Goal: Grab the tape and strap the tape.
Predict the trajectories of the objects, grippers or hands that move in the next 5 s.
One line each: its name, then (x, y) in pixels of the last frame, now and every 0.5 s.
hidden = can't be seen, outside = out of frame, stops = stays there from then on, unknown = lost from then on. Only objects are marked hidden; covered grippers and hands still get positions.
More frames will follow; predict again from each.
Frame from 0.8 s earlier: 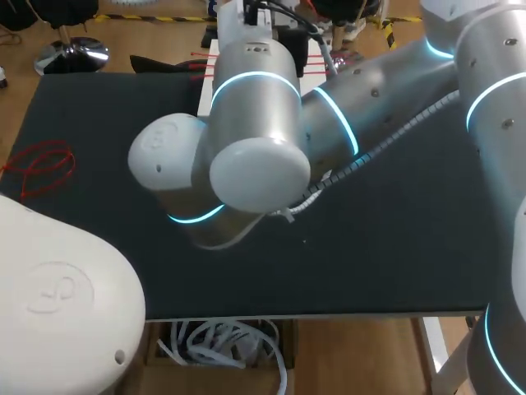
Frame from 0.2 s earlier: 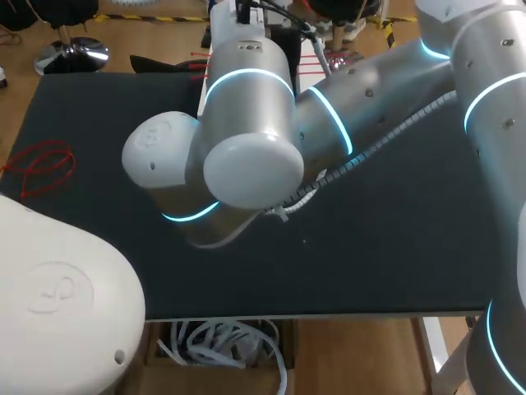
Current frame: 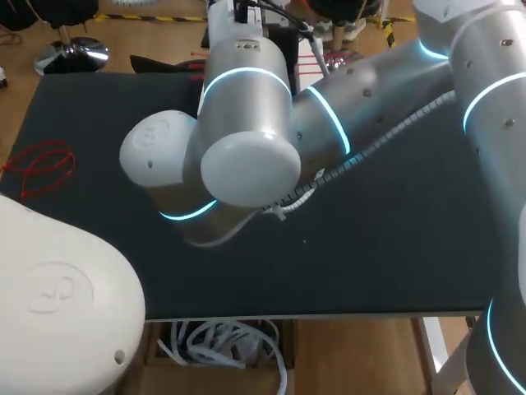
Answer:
red wire coil: (272, 18) (272, 18) (272, 18) (272, 18) (272, 18) (272, 18) hidden (272, 18) (263, 24) (220, 52) (177, 80)
robot's left gripper: outside outside outside outside outside outside outside outside outside outside (168, 27)

